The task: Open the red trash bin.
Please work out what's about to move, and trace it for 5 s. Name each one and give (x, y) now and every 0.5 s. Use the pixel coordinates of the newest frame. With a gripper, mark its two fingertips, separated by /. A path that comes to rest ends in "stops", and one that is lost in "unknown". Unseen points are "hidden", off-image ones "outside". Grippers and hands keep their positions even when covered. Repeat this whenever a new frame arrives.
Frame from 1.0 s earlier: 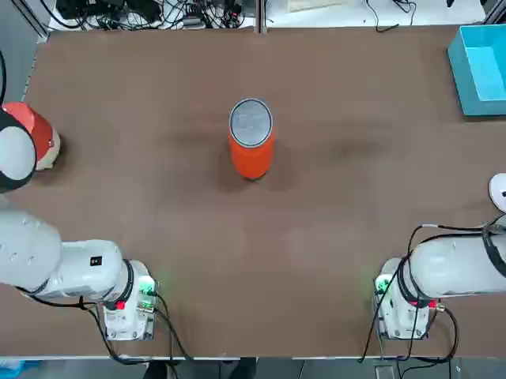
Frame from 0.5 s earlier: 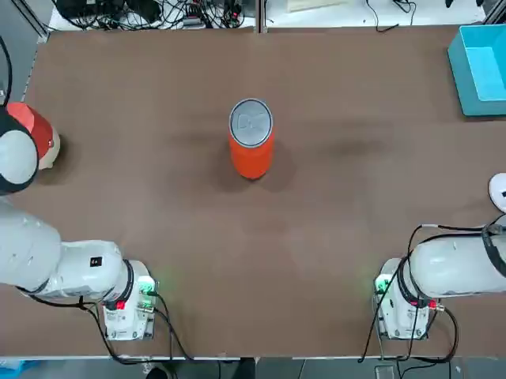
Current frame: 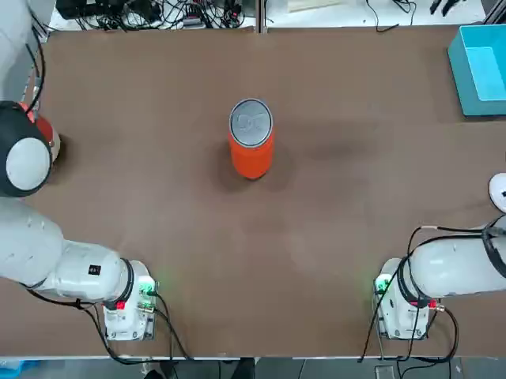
grey trash bin lid: (251, 122) (251, 122) (251, 122) (251, 122) (251, 122) (251, 122) (251, 122) (251, 122) (250, 121) (243, 114) (243, 114)
left gripper: (125, 31)/(127, 31) (166, 64)/(168, 64) (199, 86)/(202, 87) (219, 106)/(223, 106) (224, 112)/(227, 112) (225, 114)/(229, 114) (226, 115)/(229, 115) (226, 115)/(229, 115) (226, 115)/(229, 115) (219, 103)/(222, 103) (200, 71)/(203, 72)
right gripper: (432, 13)/(444, 16) (368, 29)/(372, 29) (312, 65)/(314, 65) (279, 100)/(281, 100) (268, 111)/(270, 111) (266, 115)/(268, 115) (264, 119)/(266, 119) (264, 120)/(266, 120) (265, 115)/(267, 115) (309, 74)/(311, 74) (388, 21)/(391, 21)

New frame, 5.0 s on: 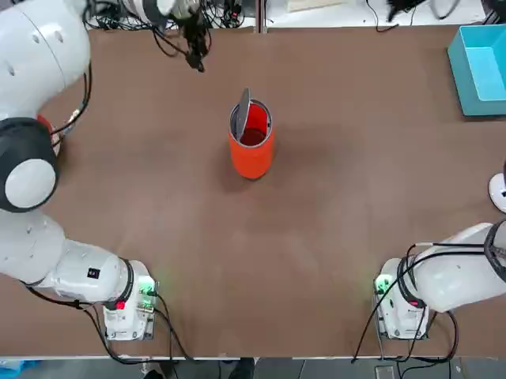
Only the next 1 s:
left gripper: (200, 71)/(203, 72) (156, 42)/(159, 43) (104, 29)/(108, 30)
right gripper: (388, 21)/(391, 21) (466, 15)/(474, 16) (458, 8)/(483, 5)

